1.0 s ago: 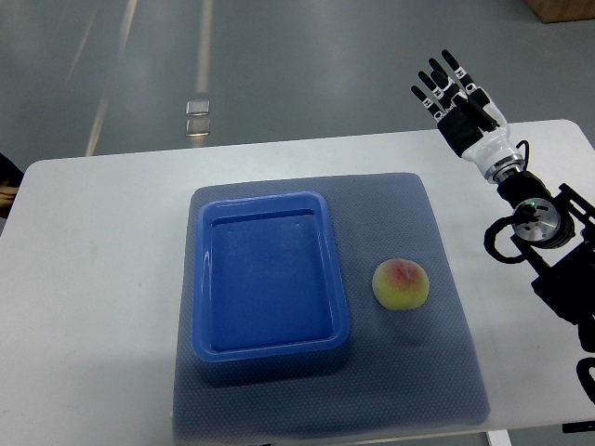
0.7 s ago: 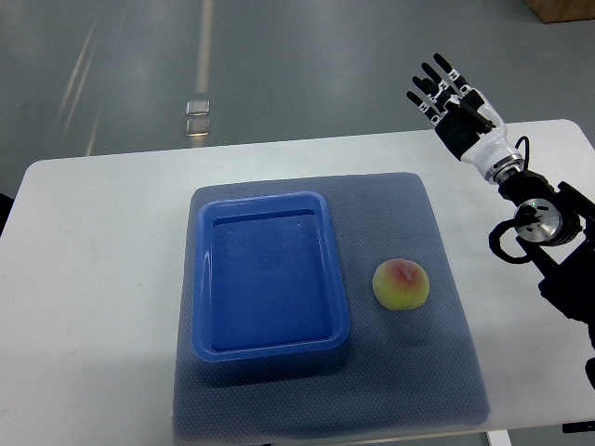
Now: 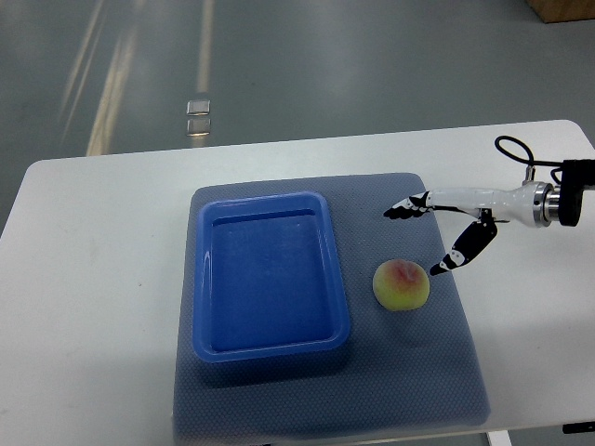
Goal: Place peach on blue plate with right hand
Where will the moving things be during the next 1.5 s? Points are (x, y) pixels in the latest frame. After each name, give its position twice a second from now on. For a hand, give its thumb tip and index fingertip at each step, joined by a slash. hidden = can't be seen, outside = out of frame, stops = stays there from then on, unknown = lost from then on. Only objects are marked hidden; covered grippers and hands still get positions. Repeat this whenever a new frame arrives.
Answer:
yellow-red peach: (401, 284) (401, 284) (412, 269) (324, 238)
five-fingered robot hand: (432, 272)/(386, 215) (417, 307)/(374, 247) (414, 291)/(387, 249) (325, 260)/(299, 220)

